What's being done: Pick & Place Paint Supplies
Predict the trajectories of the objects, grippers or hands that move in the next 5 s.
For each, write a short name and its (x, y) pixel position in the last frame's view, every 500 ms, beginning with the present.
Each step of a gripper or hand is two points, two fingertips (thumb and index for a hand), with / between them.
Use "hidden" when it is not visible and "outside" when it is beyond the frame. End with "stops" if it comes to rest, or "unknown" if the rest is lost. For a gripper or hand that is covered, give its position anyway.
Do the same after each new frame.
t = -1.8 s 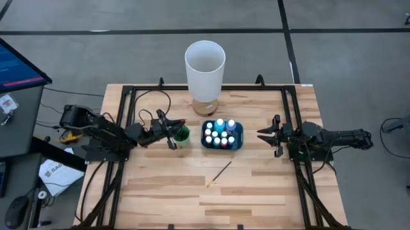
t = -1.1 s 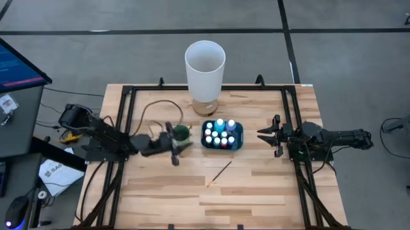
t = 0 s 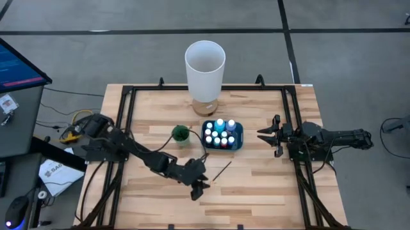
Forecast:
robot's left gripper: (208, 180)/(210, 186) (207, 184)/(208, 190) (206, 183)/(208, 189) (217, 189)/(218, 194) (214, 184)/(216, 189) (209, 185)/(210, 190) (208, 183)/(210, 188) (207, 183)/(209, 188) (207, 187)/(207, 187) (206, 187)/(206, 187) (207, 178)/(207, 178)

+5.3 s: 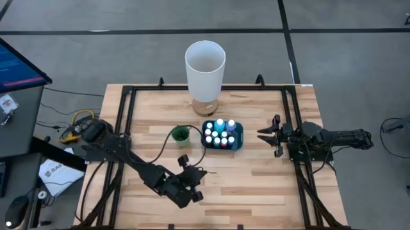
thin dark paintbrush: (205, 171) (202, 171) (207, 174) (212, 177) (211, 177) (211, 176) (208, 174) (202, 167) (189, 144) (179, 126) (187, 127)
robot's left gripper: (207, 172)/(207, 173) (204, 166)/(204, 166) (205, 173)/(206, 177) (216, 174)/(217, 183) (215, 176)/(216, 185) (213, 179)/(213, 181) (212, 179)/(212, 179) (206, 162)/(206, 162) (183, 128)/(183, 128) (182, 119)/(182, 119) (192, 119)/(192, 119)

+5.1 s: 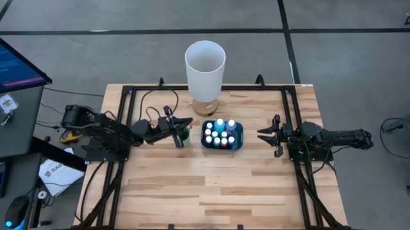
robot's left gripper: (193, 119)/(193, 119) (196, 121)/(196, 122) (188, 121)/(190, 127) (155, 122)/(155, 122) (142, 129)/(142, 129) (150, 145)/(150, 145) (157, 151)/(157, 152) stops

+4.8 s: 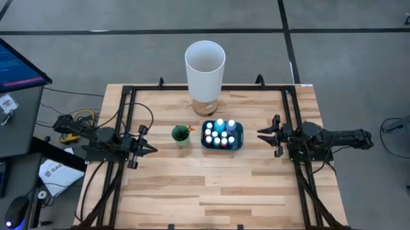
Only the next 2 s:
human hand: outside (1, 224)/(9, 213) (1, 215)/(10, 207) (2, 213)/(13, 203) (3, 213)/(14, 202)

